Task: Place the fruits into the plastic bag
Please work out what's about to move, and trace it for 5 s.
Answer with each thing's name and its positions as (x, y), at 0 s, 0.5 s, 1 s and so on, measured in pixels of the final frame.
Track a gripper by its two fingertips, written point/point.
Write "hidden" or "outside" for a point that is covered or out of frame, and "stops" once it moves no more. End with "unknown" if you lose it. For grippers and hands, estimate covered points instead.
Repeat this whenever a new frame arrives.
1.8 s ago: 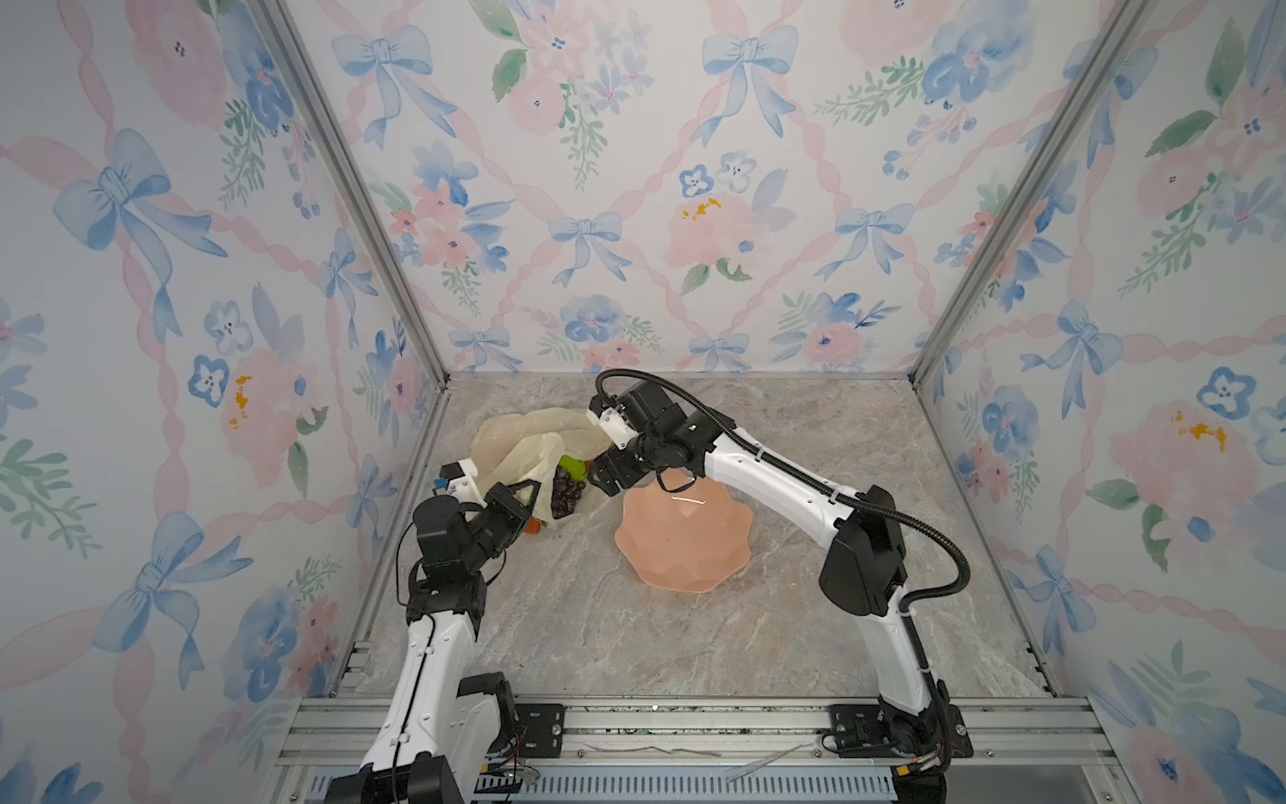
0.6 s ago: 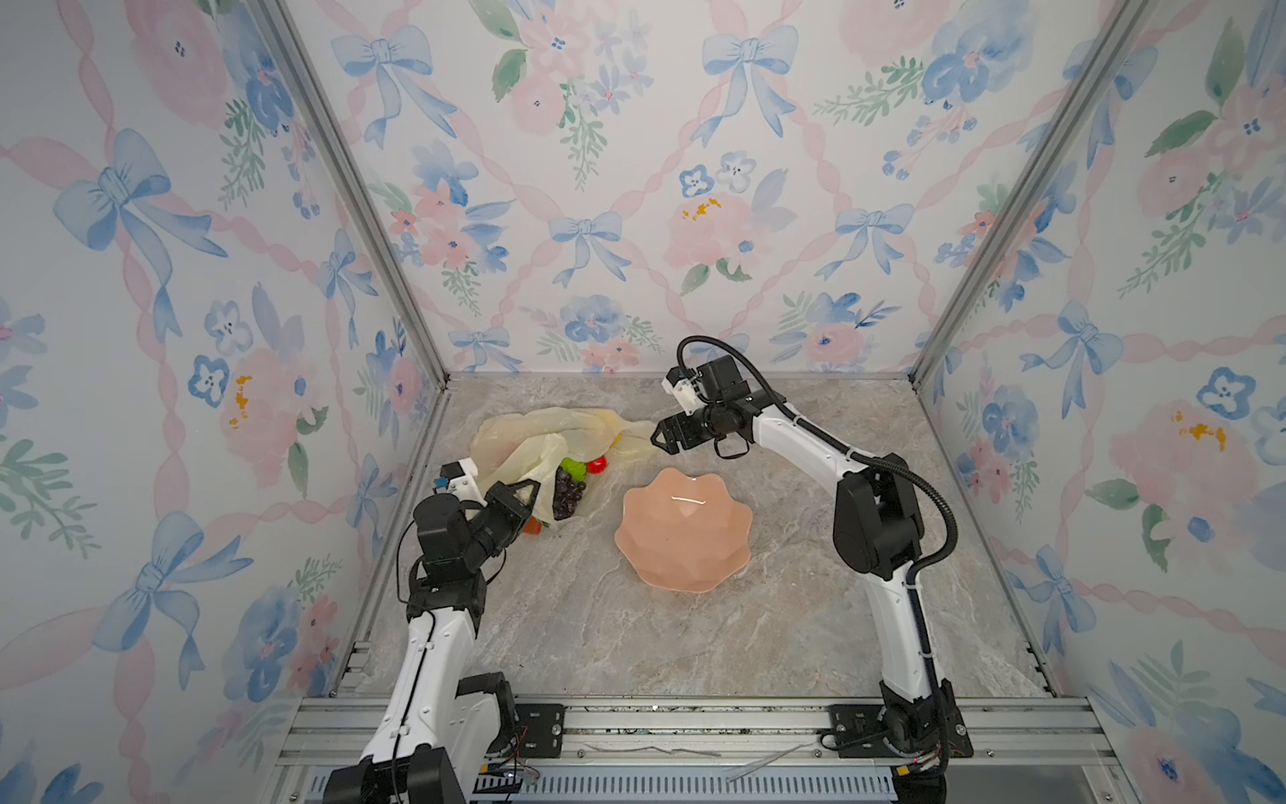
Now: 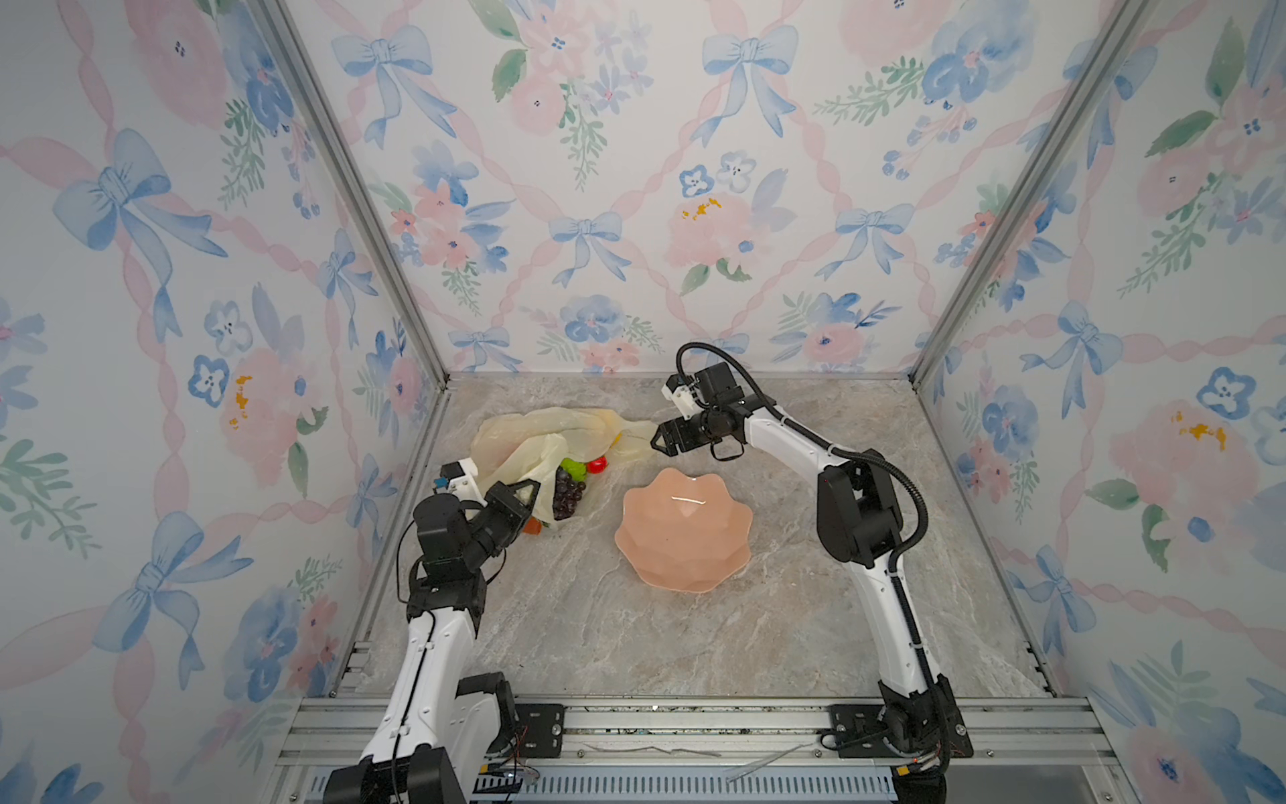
pale yellow plastic bag with fruit print: (555, 458) (555, 458) (555, 458) (556, 457) (562, 450) (557, 436) (556, 423) (561, 412) (585, 372) (667, 366) (678, 386)
dark purple grapes with green leaf: (567, 488) (567, 489) (568, 490) (569, 487) (575, 474) (572, 462) hidden hidden (577, 394) hidden hidden
red fruit: (595, 462) (595, 462) (595, 462) (595, 461) (601, 446) (599, 433) hidden hidden hidden hidden hidden
robot's left gripper: (538, 482)/(538, 481) (538, 482)/(538, 481) (538, 482)/(538, 481) (538, 482)/(538, 481) (527, 460)/(528, 459) (503, 427)/(503, 426) (466, 388)/(466, 387) (430, 332)/(430, 331) (528, 249)/(529, 249) (571, 257)/(571, 256) (601, 274)/(601, 273)
robot's right gripper: (653, 444)/(680, 434) (648, 439)/(674, 433) (648, 437)/(663, 434) (651, 432)/(652, 432) (632, 389)/(633, 389) (620, 356)/(621, 356) (629, 333)/(630, 332) (643, 304)/(644, 303) (658, 271)/(659, 270) (744, 247)/(745, 246) (782, 258)/(783, 258)

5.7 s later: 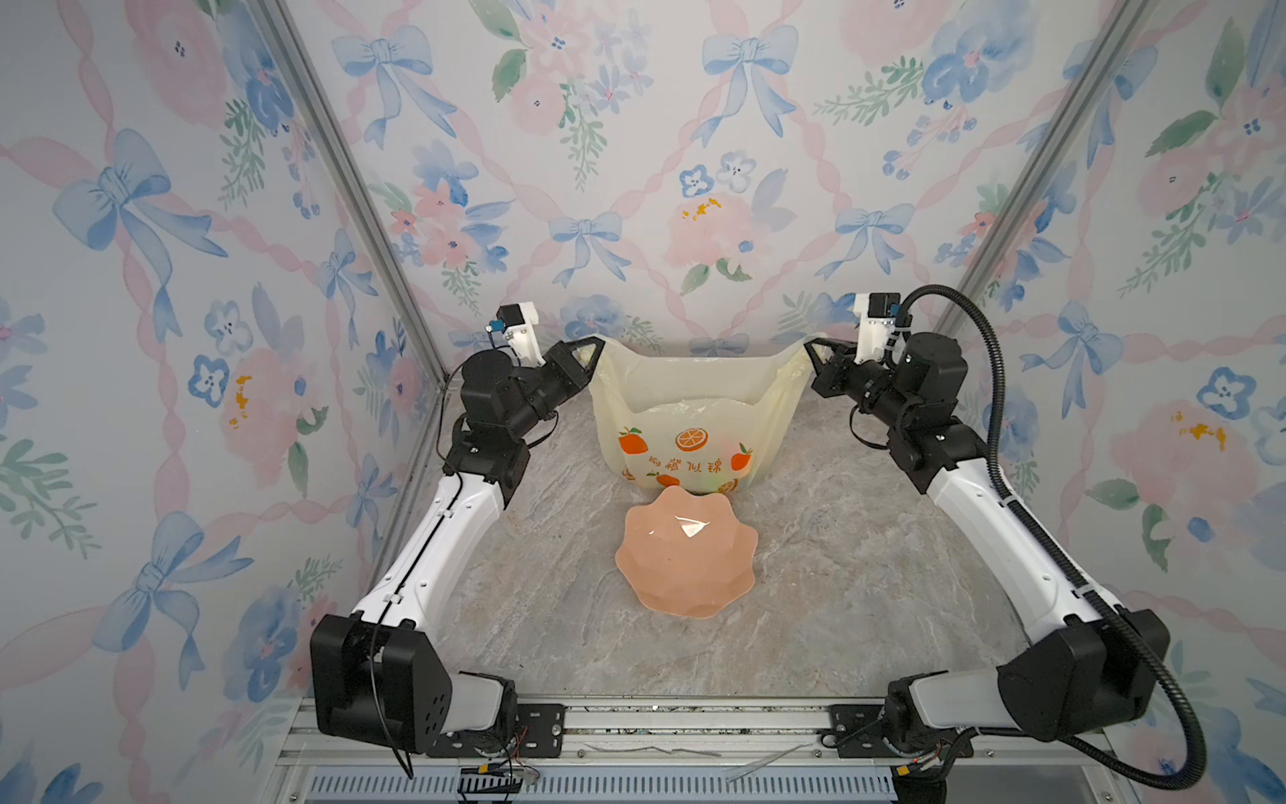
pale yellow plastic bag with fruit print: (693, 416) (698, 440) (699, 451) (693, 460) (695, 458) (700, 452) stops
robot's left gripper: (602, 340)/(602, 340) (683, 375)/(684, 375) (754, 445)/(755, 445) (765, 492)/(771, 493) (726, 470)/(761, 477) (696, 460)/(733, 467) (655, 455)/(695, 461) (619, 459)/(661, 462) (537, 458)/(586, 454) (485, 491)/(542, 481) (462, 507)/(517, 490)
robot's right gripper: (806, 339)/(807, 339) (733, 352)/(734, 352) (698, 357)/(699, 356) (669, 390)/(671, 390) (664, 387)/(690, 390) (687, 372)/(724, 371) (730, 394)/(775, 389) (801, 462)/(855, 459) (843, 477)/(899, 467) (841, 473)/(900, 465) (831, 486)/(881, 489)

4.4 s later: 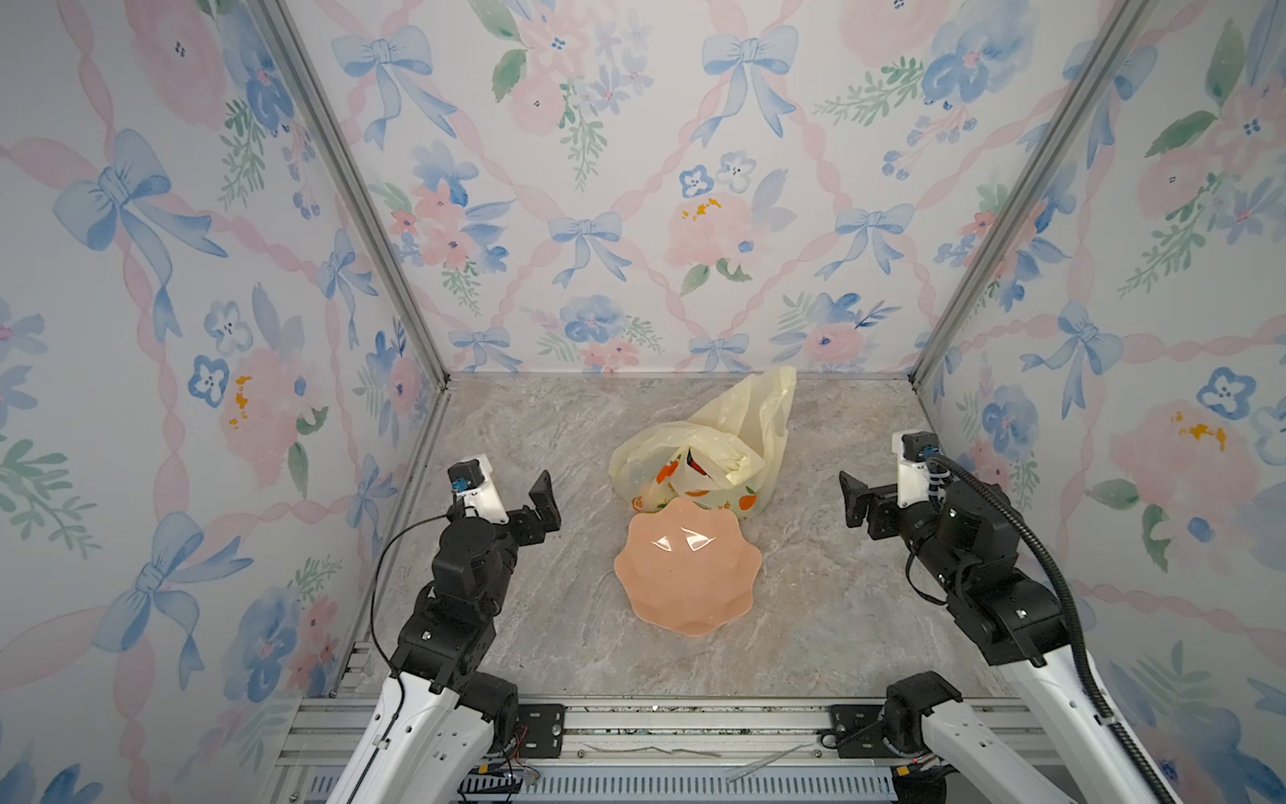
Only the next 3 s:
robot's left gripper: (491, 483)/(547, 473) (461, 509)/(516, 492) (452, 505)/(505, 487) (473, 502)/(523, 493) (481, 491)/(533, 489) (500, 495)/(550, 494) (491, 492)/(540, 488)
robot's right gripper: (840, 474)/(899, 463) (834, 487)/(885, 489) stops

